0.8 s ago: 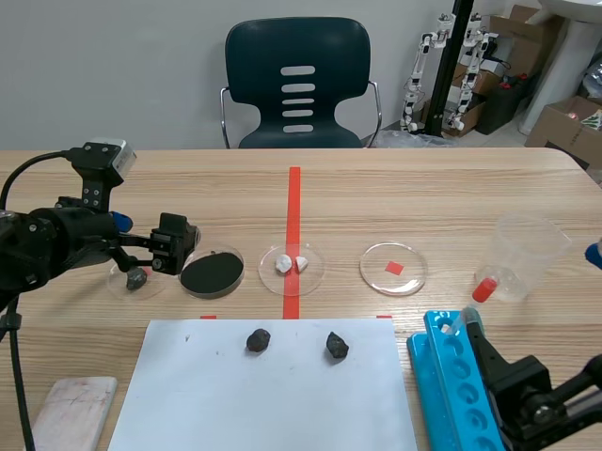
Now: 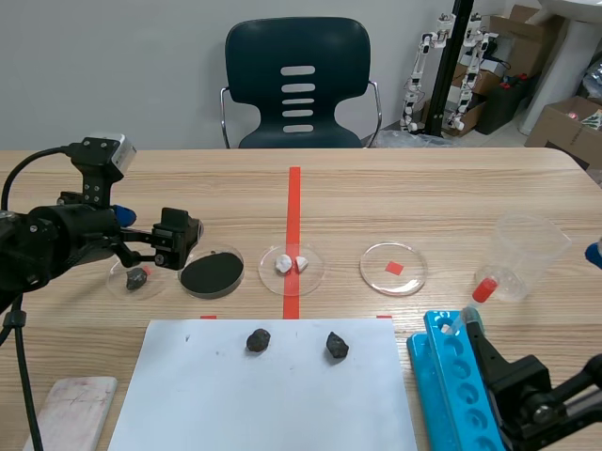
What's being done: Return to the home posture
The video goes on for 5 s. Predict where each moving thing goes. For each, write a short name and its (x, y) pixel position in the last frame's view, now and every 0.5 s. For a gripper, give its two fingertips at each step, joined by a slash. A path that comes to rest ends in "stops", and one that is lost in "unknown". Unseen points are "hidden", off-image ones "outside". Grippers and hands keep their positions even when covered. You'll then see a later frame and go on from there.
robot's left gripper: (136, 219)/(195, 230) (117, 198)/(178, 227) (137, 214)/(197, 282) (83, 254)/(141, 334) (69, 278)/(122, 366) stops

